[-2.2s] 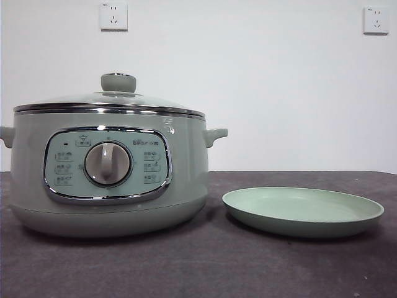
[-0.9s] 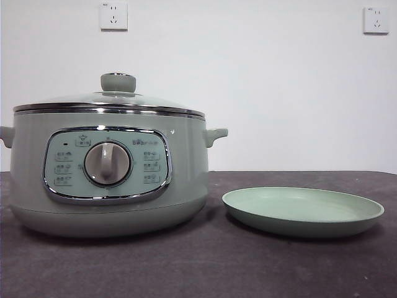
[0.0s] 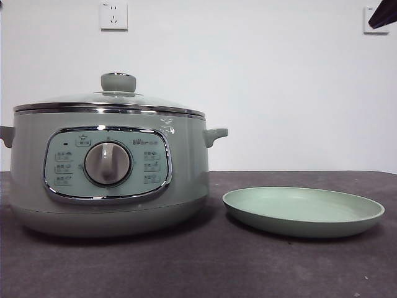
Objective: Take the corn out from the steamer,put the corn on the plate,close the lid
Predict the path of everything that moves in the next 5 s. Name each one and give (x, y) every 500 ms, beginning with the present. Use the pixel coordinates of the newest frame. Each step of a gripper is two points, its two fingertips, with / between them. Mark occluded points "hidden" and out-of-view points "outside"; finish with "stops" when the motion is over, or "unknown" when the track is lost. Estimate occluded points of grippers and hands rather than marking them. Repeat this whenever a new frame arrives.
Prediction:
glass lid with knob: (110, 99) (110, 99) (110, 99) (110, 99) (110, 99) (96, 79) (71, 42) hidden hidden hidden hidden
left gripper: outside (9, 50)/(31, 26) (41, 42)/(75, 6) (86, 52)/(122, 28) (106, 83)/(140, 74) (93, 69)/(121, 65) (67, 27)/(94, 22) outside outside outside outside
right gripper: (370, 26)/(396, 53) (355, 22)/(386, 49) (354, 22)/(386, 50) (355, 23)/(388, 52) (357, 25)/(390, 55) (331, 25)/(362, 56) (254, 26)/(284, 60) (145, 48)/(188, 75) (105, 117)/(151, 126) (105, 162)/(142, 168) (121, 148)/(140, 146)

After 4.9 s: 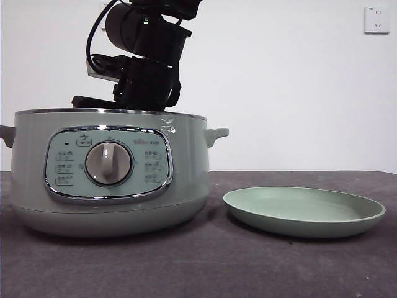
glass lid with knob: hidden hidden (52, 3) (57, 9) (58, 11) (60, 10) (72, 21) (93, 61) (110, 95) (110, 98) (110, 99)
yellow corn cob: hidden (174, 62) (277, 56) (297, 128) (294, 186) (293, 200) (292, 202) stops
left gripper: outside outside outside outside outside outside outside (86, 47)/(117, 42) (105, 88)/(135, 84) (106, 91)/(136, 87) (82, 47)/(118, 37)
right gripper: (112, 169)/(129, 169) (160, 68)/(182, 57) (261, 64)/(283, 49) (280, 139)/(299, 125) (277, 195)/(298, 184) (275, 202)/(301, 193) (271, 161)/(307, 159) (291, 87)/(328, 89) (328, 62)/(367, 63) (328, 62)/(367, 63) (335, 26)/(373, 29)

